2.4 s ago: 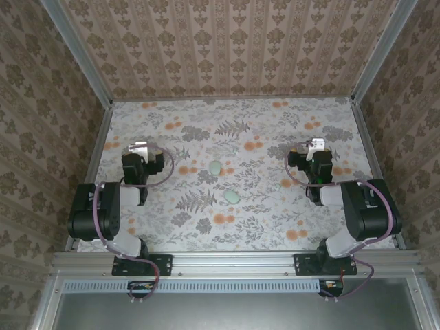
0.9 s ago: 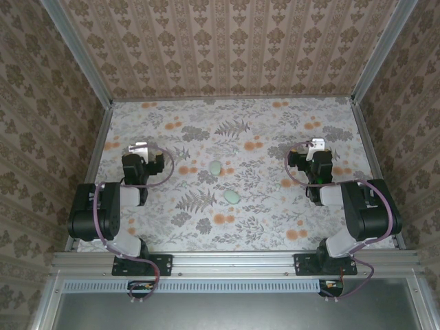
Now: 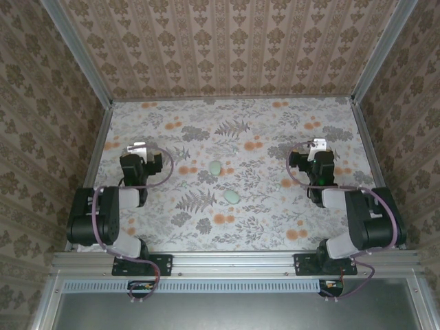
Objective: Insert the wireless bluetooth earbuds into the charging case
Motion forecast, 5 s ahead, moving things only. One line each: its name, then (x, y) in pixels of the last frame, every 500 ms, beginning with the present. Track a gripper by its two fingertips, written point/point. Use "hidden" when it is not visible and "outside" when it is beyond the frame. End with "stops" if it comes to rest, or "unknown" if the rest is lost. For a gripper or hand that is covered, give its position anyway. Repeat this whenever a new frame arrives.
mint green charging case: (215, 167) (215, 167) hidden hidden hidden hidden hidden hidden hidden (238, 158) (237, 156)
robot's left gripper: (131, 155)/(155, 154) (130, 143)/(156, 140) (204, 162)/(224, 165) (206, 173)/(223, 175) (210, 169)/(224, 170) (210, 169)/(220, 170) (210, 171)/(218, 173) (219, 156)/(224, 160) (234, 159)/(237, 164) (236, 158)/(239, 164) (233, 156)/(236, 162)
robot's right gripper: (296, 150)/(320, 150) (302, 134)/(327, 138) (265, 156)/(288, 158) (262, 162)/(285, 165) (261, 162)/(283, 166) (258, 159)/(279, 164) (258, 157)/(279, 165) (250, 146)/(268, 155) (238, 147)/(253, 157) (235, 155)/(245, 161) (234, 153)/(237, 156)

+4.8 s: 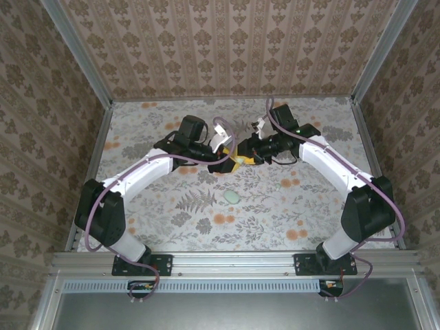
mint green charging case: (239, 159) (235, 153) (230, 143) (226, 133) (224, 128) (224, 127) (225, 126) (223, 128) (216, 133) (216, 137) (216, 137)
robot's left gripper: (235, 160)/(238, 165) (225, 145)/(232, 156) (202, 131)/(214, 144) (209, 124)/(216, 137) (220, 125)/(224, 136) (223, 125)/(225, 132) (224, 126)/(225, 131) (219, 126)/(220, 131) (213, 133)/(214, 138) (213, 138)/(213, 143) (214, 138)/(214, 144)
robot's right gripper: (235, 156)/(239, 159) (232, 149)/(235, 153) (227, 130)/(229, 134) (226, 127)/(228, 131) (226, 124)/(227, 129) (227, 123)/(227, 128) (227, 122)/(228, 128) (236, 119)/(239, 130) (229, 135)/(239, 127) (222, 143)/(230, 133) (219, 141)/(223, 133)

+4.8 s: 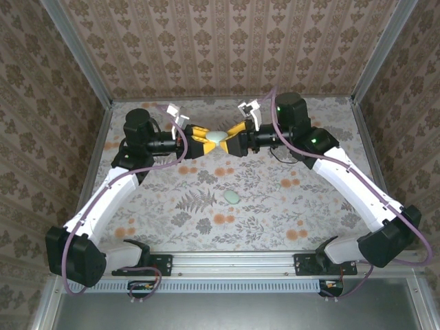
robot's right gripper: (221, 144)/(227, 135) (218, 139)/(221, 135) (219, 132)/(222, 130) (224, 120)/(231, 120) (224, 125)/(233, 125) (221, 142)/(230, 135) (218, 134)/(230, 127) (220, 144)/(230, 134) (216, 139)/(227, 130) (218, 126)/(232, 120) (217, 126)/(232, 122)

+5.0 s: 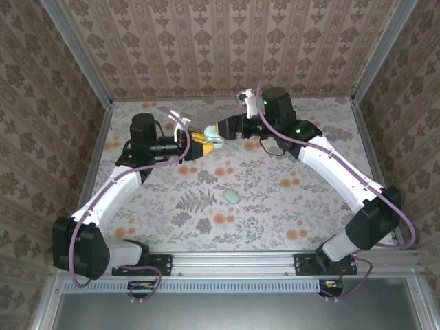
mint green charging case: (214, 137) (213, 135) (212, 134) (200, 135) (188, 137) (177, 138) (176, 141) (176, 144) stops
robot's left gripper: (211, 142)/(212, 146) (210, 141)/(211, 144) (208, 139)/(209, 142) (201, 137)/(202, 140) (180, 135)/(182, 138) (174, 144)/(176, 147) (173, 148)/(175, 151) stops
robot's right gripper: (217, 126)/(232, 122) (216, 127)/(230, 124) (215, 129)/(228, 125) (216, 126)/(229, 124) (209, 120)/(225, 122) (190, 139)/(199, 141) (181, 149)/(189, 150) (181, 150)/(190, 150) (178, 151)/(187, 151) (180, 154)/(186, 153) (190, 158)/(194, 157)

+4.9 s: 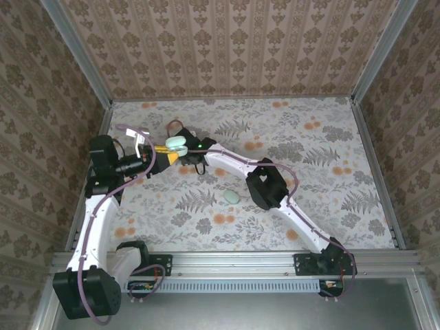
mint green charging case: (177, 146) (177, 146) (186, 149) (191, 149) (192, 150) stops
robot's left gripper: (174, 151)/(176, 154) (174, 151)/(176, 154) (181, 153)/(183, 156) (189, 153)/(191, 157) (190, 155)/(192, 158) stops
robot's right gripper: (187, 157)/(191, 156) (208, 163)/(211, 163) (229, 177)/(232, 177) (242, 172)/(251, 171) (237, 176)/(241, 176) (227, 170)/(230, 170) (231, 171)/(232, 171) (242, 178)/(243, 178) (247, 182)/(250, 182) (236, 173)/(245, 172) (237, 179)/(245, 178)

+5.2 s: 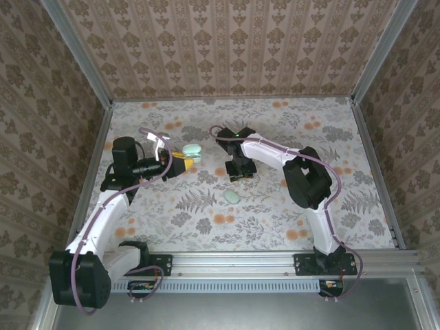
mint green charging case: (192, 153) (192, 153) (192, 153) (201, 152) (210, 151) (212, 150) (213, 150) (214, 150) stops
robot's left gripper: (189, 158)/(192, 161) (189, 158)/(192, 161) (189, 158)/(192, 161) (192, 157)/(194, 160) (208, 155)/(210, 158) (212, 150)/(214, 155) (212, 151)/(214, 156) (212, 152)/(214, 157) stops
robot's right gripper: (237, 180)/(245, 179) (237, 182)/(243, 180) (239, 183)/(243, 182) (247, 178)/(249, 178) (245, 153)/(246, 153) (222, 152)/(224, 153) (216, 148)/(217, 148) (212, 148)/(214, 149) (210, 148)/(212, 148) (210, 150)/(211, 151) (211, 151)/(214, 152)

